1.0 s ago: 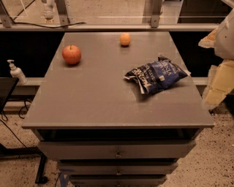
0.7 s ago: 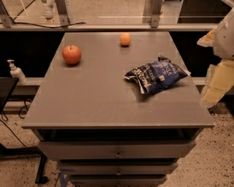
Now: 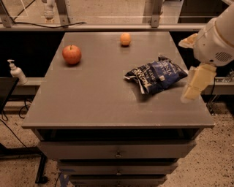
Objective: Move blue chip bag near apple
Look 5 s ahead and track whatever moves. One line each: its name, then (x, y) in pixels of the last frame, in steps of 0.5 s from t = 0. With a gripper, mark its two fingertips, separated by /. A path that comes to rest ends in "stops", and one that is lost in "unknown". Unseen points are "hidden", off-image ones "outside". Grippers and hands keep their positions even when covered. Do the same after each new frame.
blue chip bag: (157, 75) (157, 75) (157, 75) (156, 74) (154, 72) (142, 59) (137, 55) (130, 51) (116, 46) (108, 50) (101, 54)
robot gripper: (179, 44)/(185, 100) (167, 46)/(173, 98) (155, 49)/(161, 95) (150, 57)/(155, 89) (148, 63)/(150, 80) (138, 50)/(140, 64) (133, 45)/(135, 58) (126, 41)/(127, 54) (114, 37)/(114, 49) (106, 41)/(106, 53) (98, 45)/(99, 57)

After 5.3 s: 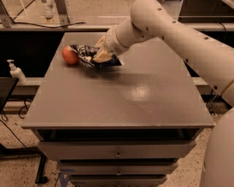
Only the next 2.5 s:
blue chip bag: (97, 57) (98, 58) (100, 59) stops
robot gripper: (93, 48)/(94, 60) (95, 51)/(95, 62) (96, 51)/(97, 63) (99, 49)/(99, 65) (105, 42)/(104, 69) (111, 34)/(108, 73)

